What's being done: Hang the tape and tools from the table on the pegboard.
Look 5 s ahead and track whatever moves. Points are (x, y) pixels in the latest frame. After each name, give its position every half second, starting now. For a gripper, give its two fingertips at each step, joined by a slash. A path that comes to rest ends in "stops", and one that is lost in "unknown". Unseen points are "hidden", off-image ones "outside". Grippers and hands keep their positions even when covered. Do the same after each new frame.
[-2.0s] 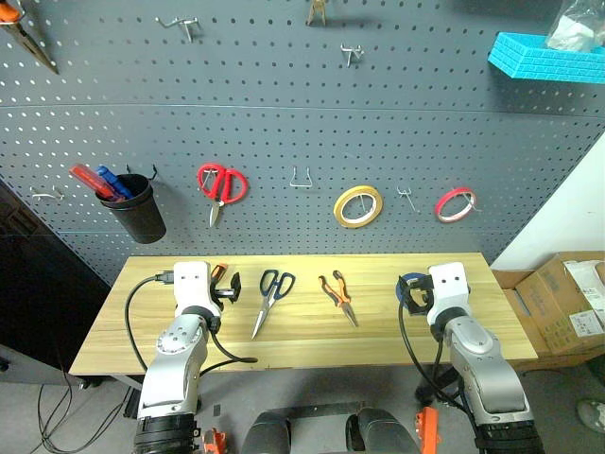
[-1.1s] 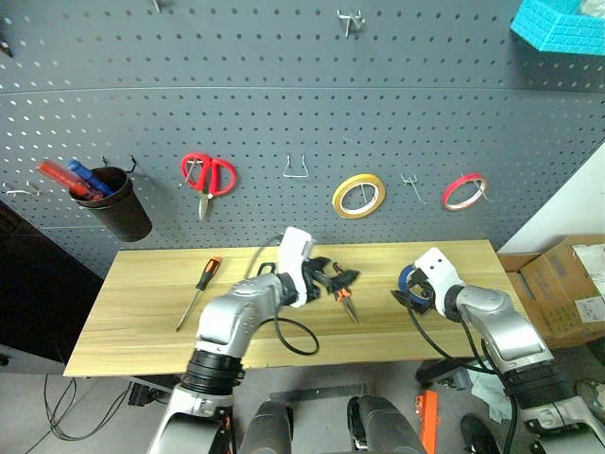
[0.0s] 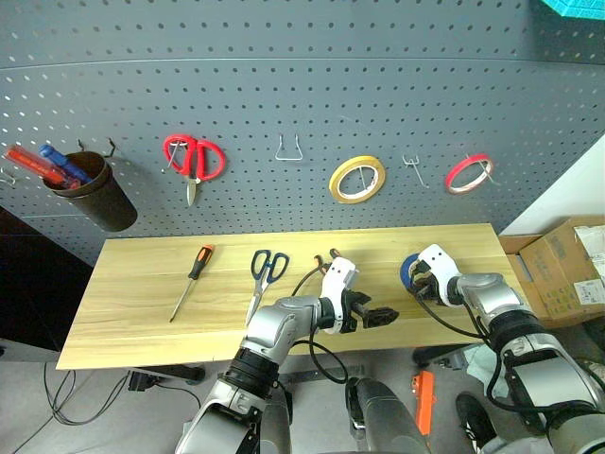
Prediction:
blue tape roll: (421, 272) (438, 283) (431, 201) (417, 199) (405, 198) (408, 197) (414, 192) (419, 186) (422, 187) (425, 188) (430, 194)
orange-handled pliers: (337, 279) (335, 279) (335, 287) (335, 287) (336, 287) (337, 287) (338, 283) (338, 279) (323, 230) (303, 169) (293, 105)
dark blue scissors: (264, 281) (263, 282) (264, 293) (264, 294) (264, 294) (268, 288) (268, 283) (268, 278) (269, 278) stops
left gripper: (399, 314)/(372, 299) (389, 289)/(364, 270) (372, 253)/(350, 238) (365, 248)/(341, 235) (355, 247)/(330, 235) (320, 299)/(289, 291) (314, 300)/(283, 294) (308, 302)/(277, 297) (296, 273)/(268, 271) (280, 238)/(255, 239) (275, 210)/(251, 215)
right gripper: (411, 288)/(419, 281) (421, 307)/(430, 303) (403, 232)/(414, 220) (392, 251)/(413, 232) (378, 269)/(407, 244) (326, 282)/(351, 262) (328, 282)/(348, 271) (330, 282)/(345, 279) (315, 239)/(331, 230) (294, 184)/(315, 168) (282, 120)/(307, 104)

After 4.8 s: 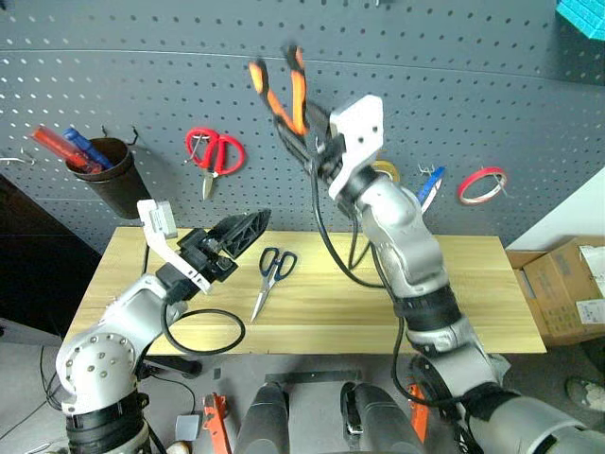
blue tape roll: (428, 193) (432, 197) (431, 199) (424, 197) (415, 195) (413, 192) (413, 190) (413, 189) (424, 195) (424, 200) (421, 203)
orange-handled pliers: (287, 105) (302, 106) (311, 132) (304, 147) (292, 150) (288, 147) (288, 145) (287, 144) (300, 148) (303, 152) (303, 156)
dark blue scissors: (271, 279) (275, 279) (277, 280) (274, 281) (268, 283) (266, 282) (265, 276) (257, 268) (220, 240) (215, 216) (221, 195)
left gripper: (270, 210)/(248, 216) (281, 209)/(257, 215) (280, 209)/(256, 214) (287, 249)/(255, 246) (282, 288)/(245, 282) (271, 295)/(244, 291) (265, 287)/(255, 286) (258, 283)/(252, 283) (223, 261)/(217, 261) (220, 238)/(211, 237) (226, 216)/(215, 215)
right gripper: (276, 121)/(302, 103) (291, 117)/(313, 105) (299, 158)/(329, 148) (309, 215)/(342, 190) (309, 274)/(329, 232) (312, 305)/(321, 261) (319, 319)/(325, 276) (315, 301)/(327, 260) (304, 253)/(334, 214) (305, 234)/(339, 197) (309, 223)/(343, 189)

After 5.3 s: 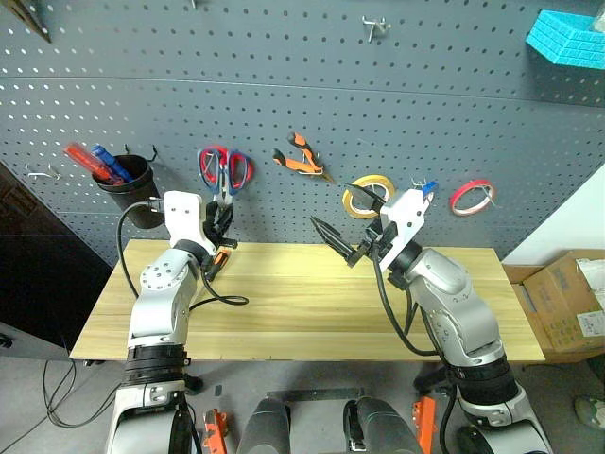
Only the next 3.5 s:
blue tape roll: (419, 205) (417, 202) (419, 191) (425, 184) (426, 188) (427, 192) (429, 200) (428, 204)
orange-handled pliers: (302, 159) (300, 156) (295, 143) (291, 133) (296, 137) (302, 141) (310, 150) (312, 155)
dark blue scissors: (224, 183) (224, 179) (214, 169) (200, 160) (209, 162) (218, 163) (231, 171) (233, 176)
orange and black screwdriver: (210, 278) (207, 280) (200, 276) (190, 263) (184, 246) (178, 229) (151, 163) (123, 112)
left gripper: (230, 203)/(217, 201) (228, 240)/(186, 239) (210, 276)/(169, 276) (214, 257)/(177, 258) (200, 242)/(174, 243) (187, 227)/(171, 227) (159, 163)/(144, 164) (132, 111)/(118, 112)
right gripper: (311, 217)/(345, 184) (289, 232)/(323, 198) (258, 246)/(292, 216) (258, 236)/(293, 210) (259, 231)/(292, 207) (259, 227)/(291, 203) (258, 210)/(291, 190) (258, 193)/(293, 176)

